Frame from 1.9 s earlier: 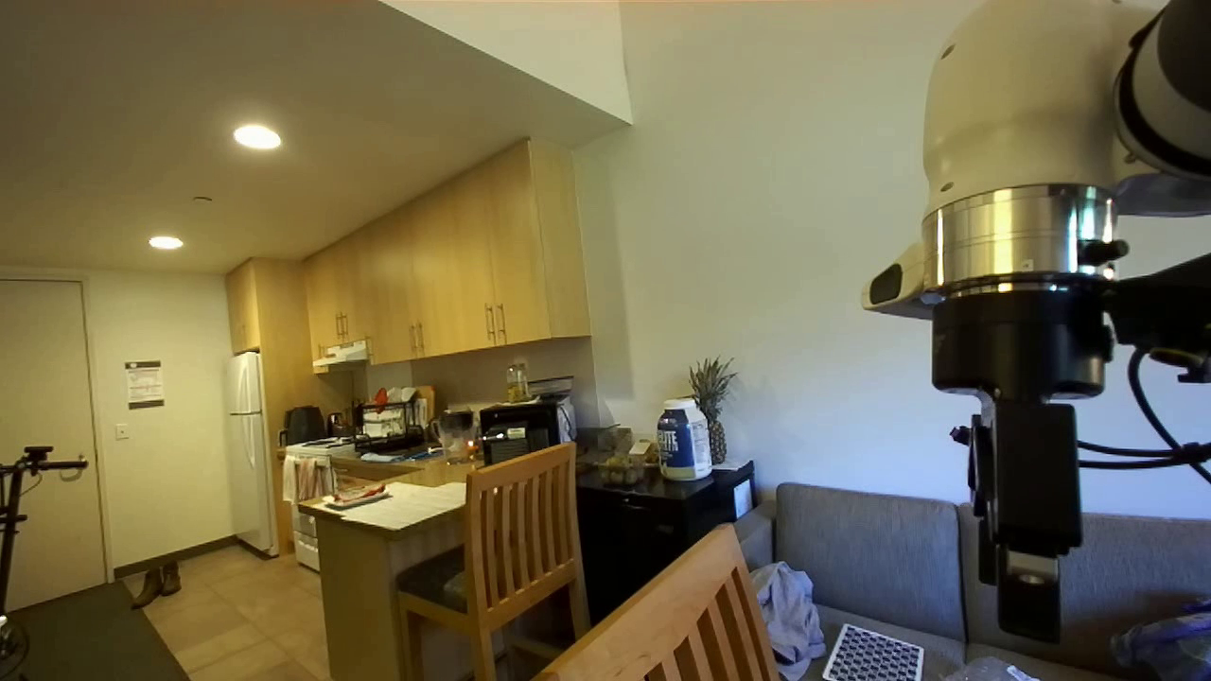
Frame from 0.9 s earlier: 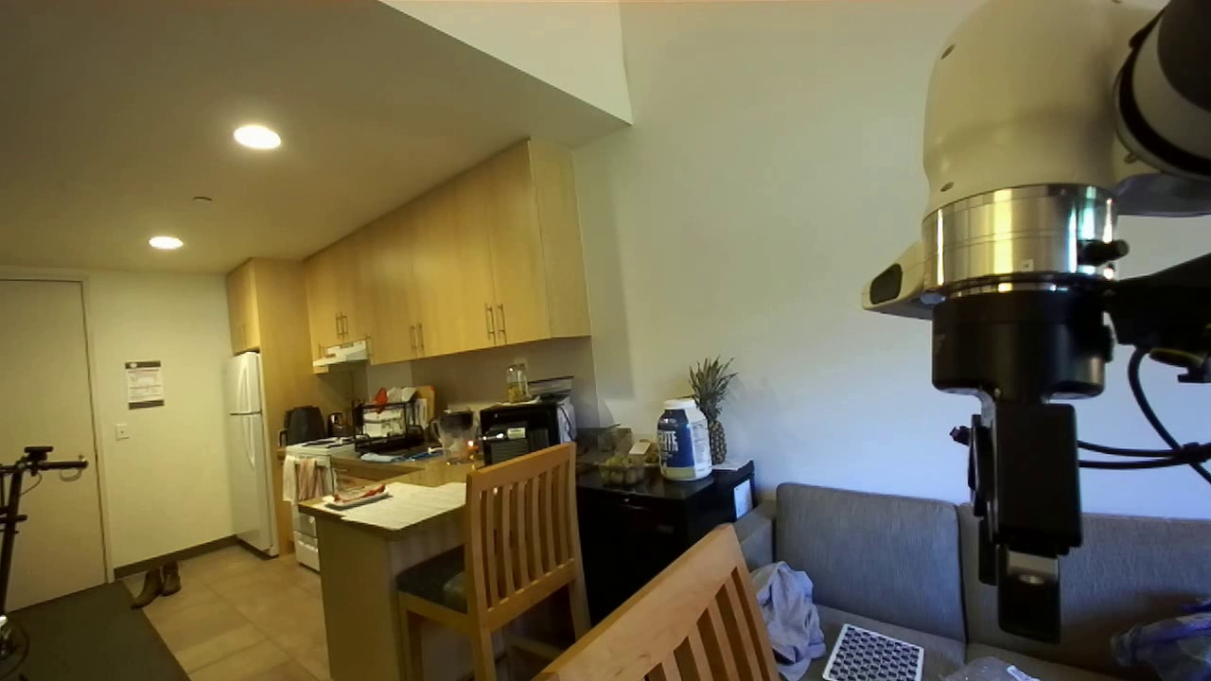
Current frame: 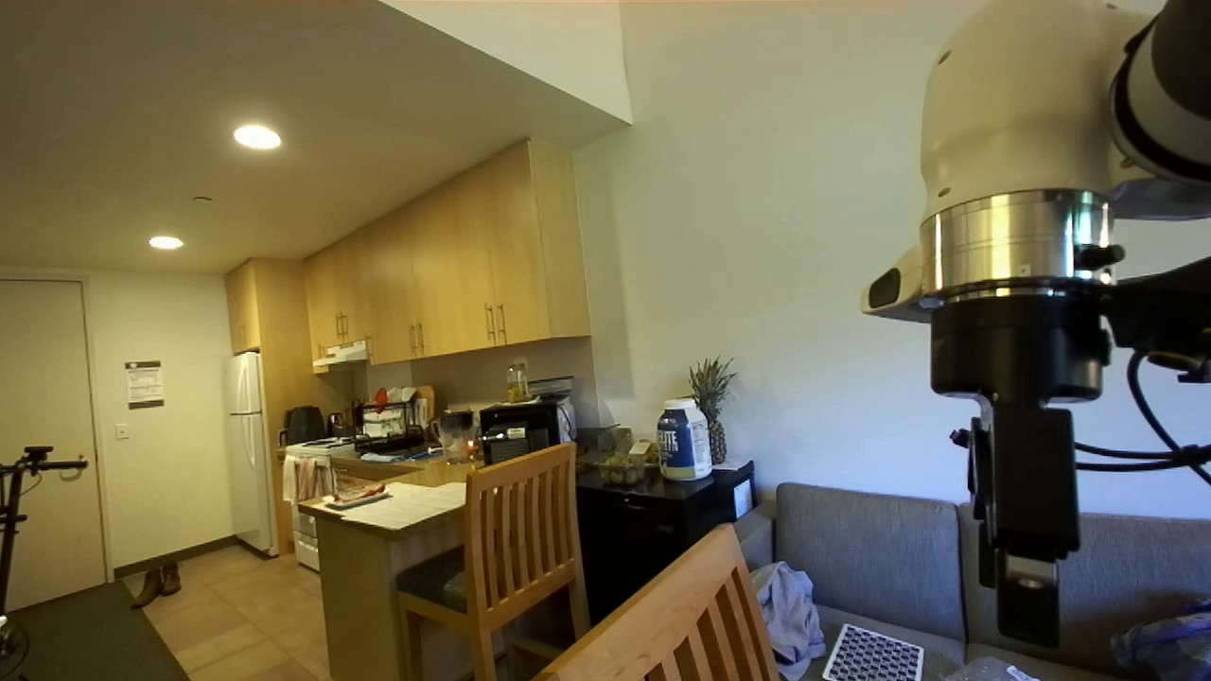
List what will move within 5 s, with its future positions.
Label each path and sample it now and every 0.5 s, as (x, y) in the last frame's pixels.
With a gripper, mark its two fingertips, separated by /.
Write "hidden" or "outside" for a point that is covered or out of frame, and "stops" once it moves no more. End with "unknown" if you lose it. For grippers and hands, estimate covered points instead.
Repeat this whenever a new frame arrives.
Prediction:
gripper: (1004, 588)/(1027, 635) (1005, 591)/(1027, 638) (1005, 591)/(1027, 639) (1005, 591)/(1027, 639) (1005, 592)/(1027, 639) (1000, 602)/(1014, 650) (1003, 636)/outside (1000, 659)/outside (972, 679)/outside outside outside

